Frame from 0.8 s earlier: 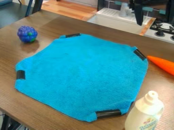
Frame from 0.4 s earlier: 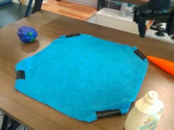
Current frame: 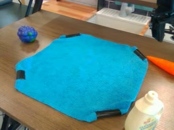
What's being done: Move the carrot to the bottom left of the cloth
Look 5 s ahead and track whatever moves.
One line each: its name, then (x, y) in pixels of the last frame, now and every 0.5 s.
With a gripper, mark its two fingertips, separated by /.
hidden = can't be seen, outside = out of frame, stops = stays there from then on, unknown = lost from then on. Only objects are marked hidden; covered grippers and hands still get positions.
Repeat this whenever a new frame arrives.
orange toy carrot: (169, 67) (169, 67) (169, 67) (169, 67) (170, 63) (171, 54) (146, 53) (113, 51) (83, 47) (64, 57) (56, 63)
black robot gripper: (160, 42)/(173, 40) (164, 54)/(173, 50) (166, 65)/(173, 59) (166, 71)/(173, 64) (166, 69)/(173, 63) (166, 60)/(173, 54) (140, 58)/(151, 53) (104, 56)/(120, 50) (75, 52)/(91, 47) (56, 61)/(72, 58) (48, 65)/(63, 63)

